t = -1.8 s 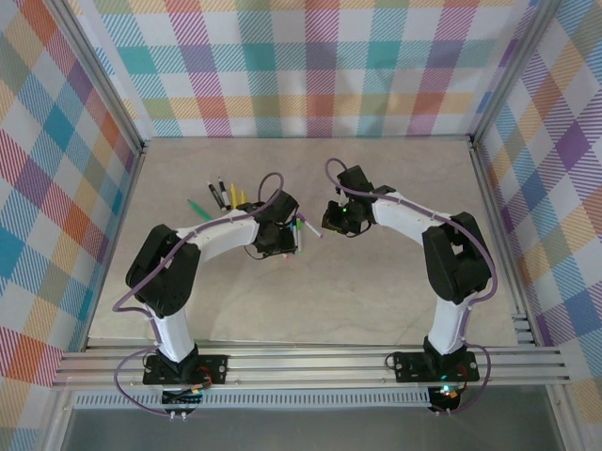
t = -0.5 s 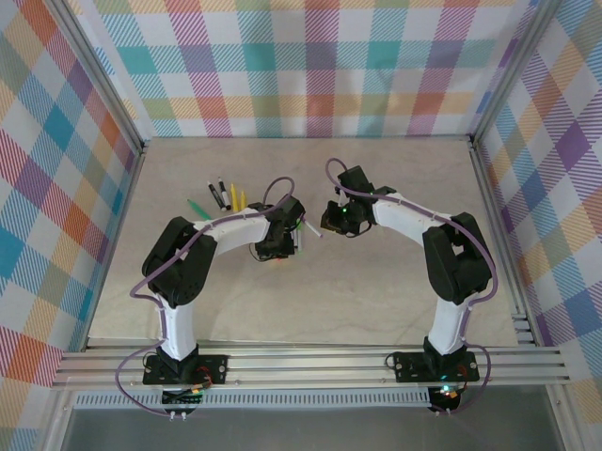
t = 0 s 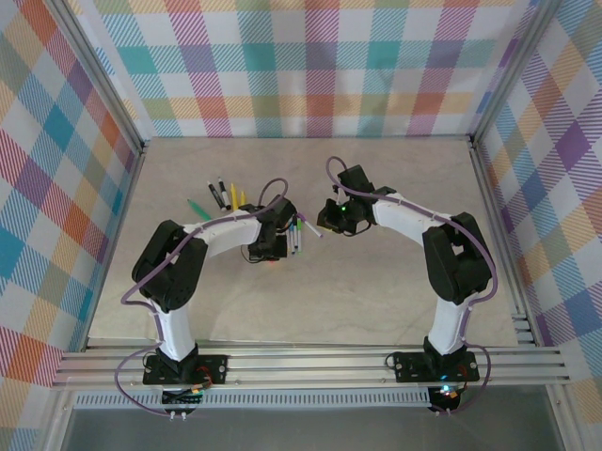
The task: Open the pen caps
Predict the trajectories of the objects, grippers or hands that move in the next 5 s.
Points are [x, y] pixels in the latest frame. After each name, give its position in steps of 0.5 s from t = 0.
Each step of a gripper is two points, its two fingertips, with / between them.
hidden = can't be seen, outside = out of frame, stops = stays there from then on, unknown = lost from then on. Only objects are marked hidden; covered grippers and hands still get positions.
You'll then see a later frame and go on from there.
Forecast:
white pen with pink ends: [274, 245] [280, 241] [286, 237] [286, 240] [285, 240] [284, 241] hidden hidden [249, 210] [247, 211] hidden
pink pen cap: hidden hidden [289, 223] hidden hidden hidden [343, 182] [354, 204] [366, 215] [371, 222] [370, 222]
robot's left gripper: [271, 256]/[271, 256] [275, 250]/[275, 250] [285, 250]/[285, 250] [285, 250]/[285, 250] [282, 249]/[291, 249] [290, 251]/[292, 251] [266, 246]/[267, 245] [263, 221]/[265, 221] [248, 214]/[256, 214] [243, 203]/[255, 203] [263, 228]/[275, 227]
robot's right gripper: [318, 225]/[321, 226] [301, 223]/[307, 227] [288, 216]/[297, 223] [286, 228]/[286, 229] [283, 230]/[284, 230] [288, 225]/[289, 226] [331, 185]/[332, 186] [354, 199]/[356, 200] [367, 215]/[369, 216] [368, 216]/[379, 219] [352, 222]/[363, 224]

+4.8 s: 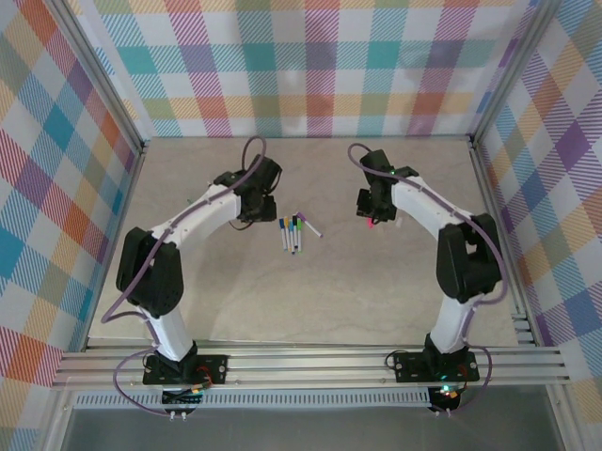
white pen with dark blue ends: [283, 235] [282, 235] [281, 235] [279, 235] [277, 236] [293, 233] [296, 236] [296, 237] [296, 238] [295, 240] hidden
dark blue pen cap: [281, 224] hidden hidden hidden hidden [296, 218] [299, 222] hidden hidden hidden hidden
robot's left gripper: [254, 214]/[266, 214] [273, 232]/[286, 230] [273, 239]/[285, 237] [274, 239]/[281, 238] [276, 239]/[276, 239] [293, 237]/[293, 237] [296, 239]/[297, 239] [295, 240]/[298, 240] [297, 249]/[302, 249] [300, 248]/[301, 248] [275, 267]/[277, 267]
robot's right gripper: [363, 213]/[374, 215] [351, 229]/[362, 231] [350, 229]/[360, 231] [348, 230]/[357, 232] [333, 228]/[342, 230] [310, 222]/[320, 228] [295, 221]/[305, 228] [293, 228]/[294, 228] [292, 228]/[294, 229] [294, 224]/[295, 225] [330, 188]/[331, 190]

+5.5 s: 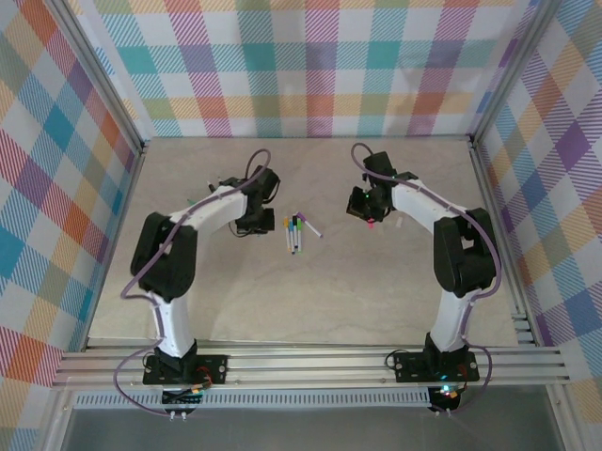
white pen with orange ends: [287, 234] [287, 234] [287, 234] [287, 234] [287, 234] [287, 234] [287, 234] [285, 235] [301, 232] [302, 241] [302, 243]
orange pen cap: [286, 221] [286, 221] [286, 221] [286, 221] hidden hidden hidden hidden [305, 217] [306, 228] hidden
robot's left gripper: [258, 230]/[260, 230] [255, 222]/[256, 222] [249, 222]/[258, 222] [247, 211]/[256, 210] [269, 236]/[281, 235] [279, 240]/[290, 239] [282, 239]/[291, 238] [285, 239]/[285, 239] [301, 238]/[301, 238] [301, 246]/[302, 246] [300, 248]/[305, 248]
robot's right gripper: [350, 213]/[352, 214] [358, 225]/[360, 225] [358, 228]/[368, 231] [354, 223]/[366, 225] [351, 232]/[363, 235] [351, 232]/[363, 235] [350, 233]/[361, 235] [340, 231]/[351, 233] [316, 227]/[327, 233] [306, 225]/[316, 232] [301, 229]/[302, 230]

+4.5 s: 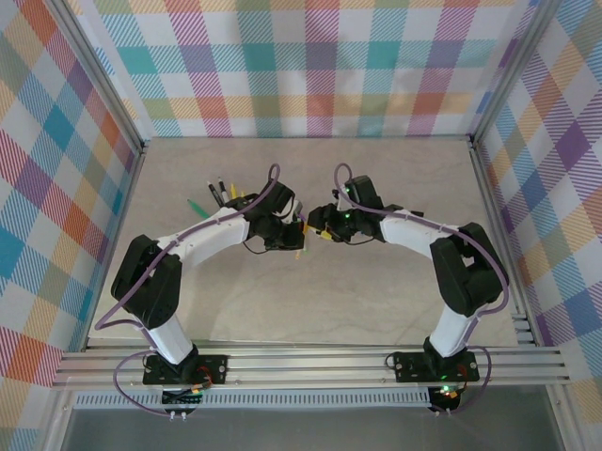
white pen with orange ends: [302, 241] [302, 243] [301, 244] [300, 245] hidden [265, 224] stops
orange pen cap: [306, 228] hidden hidden hidden [337, 186] [349, 207] [363, 226] [367, 231] stops
robot's left gripper: [301, 246]/[302, 246] [300, 248]/[304, 248] [299, 250]/[308, 250] [303, 253]/[305, 254] [268, 248]/[271, 247] [268, 229]/[271, 229] [256, 229]/[265, 229] [256, 219]/[266, 219] [259, 222]/[269, 222] [281, 230]/[292, 230] [286, 238]/[296, 238]
robot's right gripper: [306, 225]/[316, 232] [301, 229]/[302, 230] [299, 228]/[300, 228] [301, 219]/[302, 220] [331, 191]/[332, 192] [352, 211]/[353, 212] [362, 223]/[363, 224] [363, 228]/[367, 229] [363, 229]/[373, 231] [357, 222]/[365, 224] [357, 228]/[364, 230]

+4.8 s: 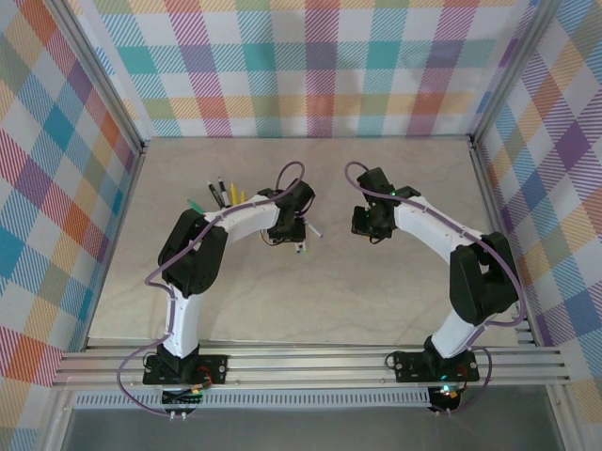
white pen with light blue ends: [294, 238] [293, 236] [292, 235] [293, 237] [296, 245] [298, 248] [298, 248] [291, 253] [273, 268] [269, 238] [267, 229]
robot's left gripper: [285, 238]/[296, 238] [288, 236]/[299, 236] [289, 236]/[294, 236] [286, 245]/[286, 245] [296, 250]/[296, 250] [298, 251]/[299, 251] [295, 252]/[302, 252] [299, 255]/[300, 256] [274, 285]/[275, 285] [275, 243]/[277, 243] [266, 232]/[270, 232]
robot's right gripper: [358, 229]/[366, 231] [356, 228]/[364, 229] [354, 228]/[361, 229] [338, 229]/[346, 232] [304, 237]/[315, 242] [295, 236]/[303, 241] [294, 236]/[295, 237] [293, 235]/[294, 236] [343, 171]/[344, 173] [346, 214]/[348, 216] [355, 226]/[357, 227]

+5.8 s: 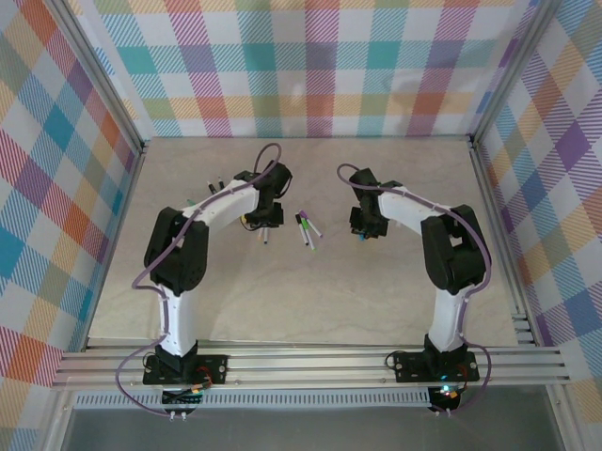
white pen with black cap: [302, 229] [302, 229] [302, 229] [300, 231] [297, 233] [296, 236] [301, 243] stops
robot's left gripper: [263, 225]/[271, 224] [291, 232]/[303, 231] [296, 235]/[306, 234] [296, 237]/[305, 236] [297, 237]/[297, 237] [297, 241]/[298, 241] [300, 250]/[301, 250] [301, 251]/[301, 251] [300, 253]/[305, 253] [302, 255]/[303, 255] [303, 257]/[304, 257]
robot's right gripper: [358, 232]/[366, 234] [354, 228]/[364, 230] [355, 230]/[366, 232] [354, 230]/[364, 232] [346, 230]/[355, 232] [318, 229]/[329, 235] [307, 226]/[316, 234] [304, 229]/[304, 229] stops

